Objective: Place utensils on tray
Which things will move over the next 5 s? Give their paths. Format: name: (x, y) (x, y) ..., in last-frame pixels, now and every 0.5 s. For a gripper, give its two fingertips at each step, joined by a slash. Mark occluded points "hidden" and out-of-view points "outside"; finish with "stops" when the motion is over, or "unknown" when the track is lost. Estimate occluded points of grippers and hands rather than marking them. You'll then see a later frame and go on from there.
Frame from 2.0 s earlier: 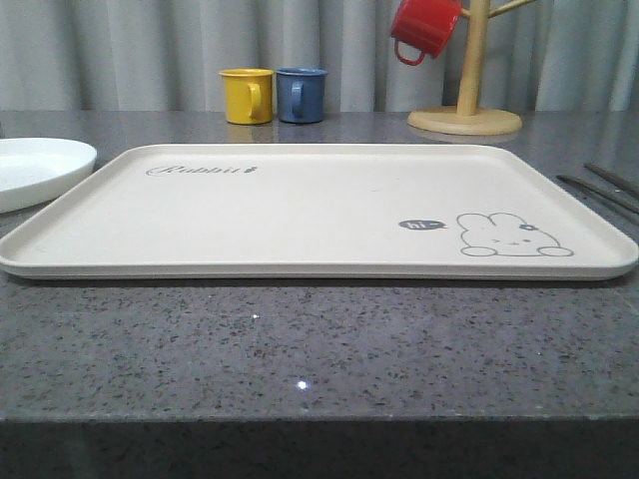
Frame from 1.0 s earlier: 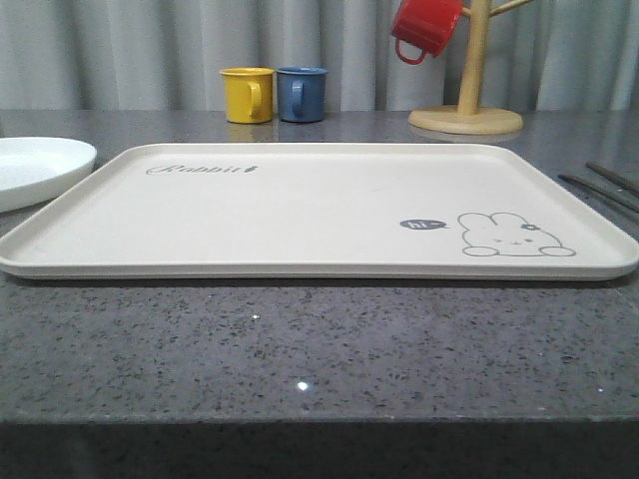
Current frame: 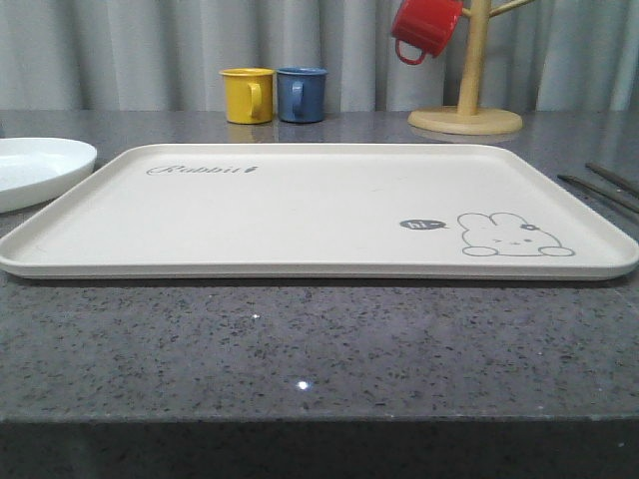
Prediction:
white round plate: (38, 173) (38, 173) (38, 173) (38, 173) (38, 173) (43, 165) (56, 147) (121, 164) (184, 182) (190, 205) (190, 205)
robot's left gripper: outside outside outside outside outside outside outside outside (97, 145)/(98, 145) (83, 158)/(110, 149) outside

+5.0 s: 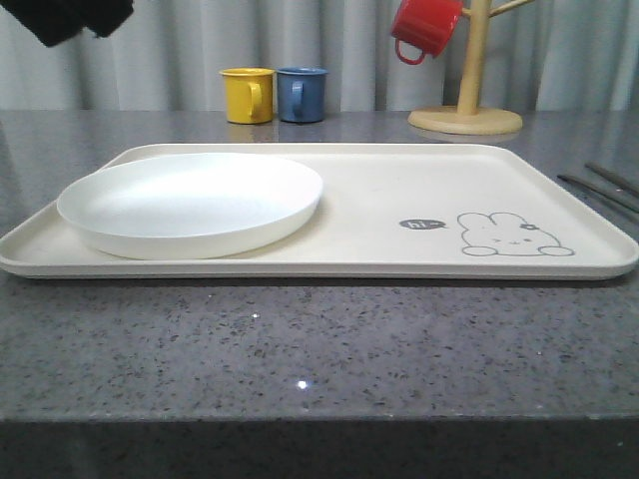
metal fork: (602, 194) (602, 194) (602, 194) (602, 194) (602, 194) (583, 166) (550, 118) (421, 143) (384, 198) (384, 205) (384, 207)
robot's left gripper: (79, 3)/(105, 2) outside outside stops
robot's right gripper: outside outside outside outside outside outside (618, 132)/(627, 132) (418, 127)/(426, 128) (389, 181)/(397, 183) (383, 160)/(417, 167) outside

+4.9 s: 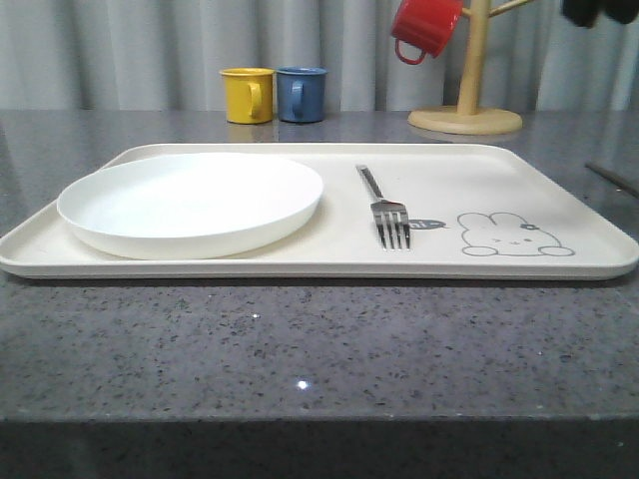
pair of metal chopsticks: (614, 179) (614, 179) (614, 179) (614, 179) (614, 179) (596, 176) (510, 163) (453, 194) (438, 205) stops
robot's right gripper: (606, 5)/outside outside outside outside outside outside (529, 135)/(550, 139) (450, 201)/(468, 207) (454, 155)/(499, 166) outside outside

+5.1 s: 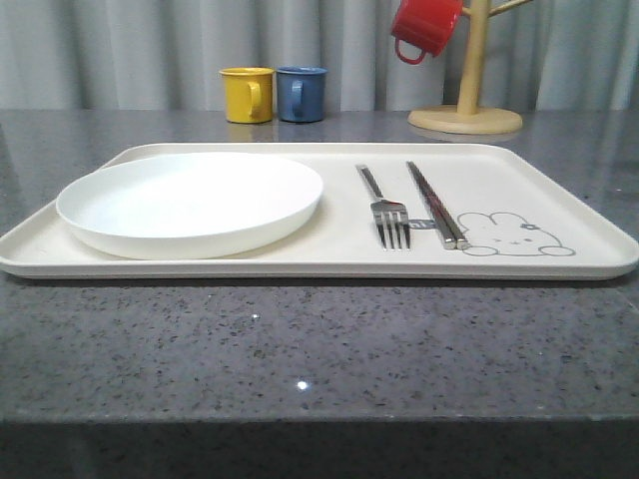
metal spoon: hidden hidden (621, 122) (545, 174) (523, 204) stops
robot's right gripper: outside outside outside (534, 158)/(544, 160) (512, 185)/(529, 188) (505, 110)/(542, 116) outside outside outside outside outside

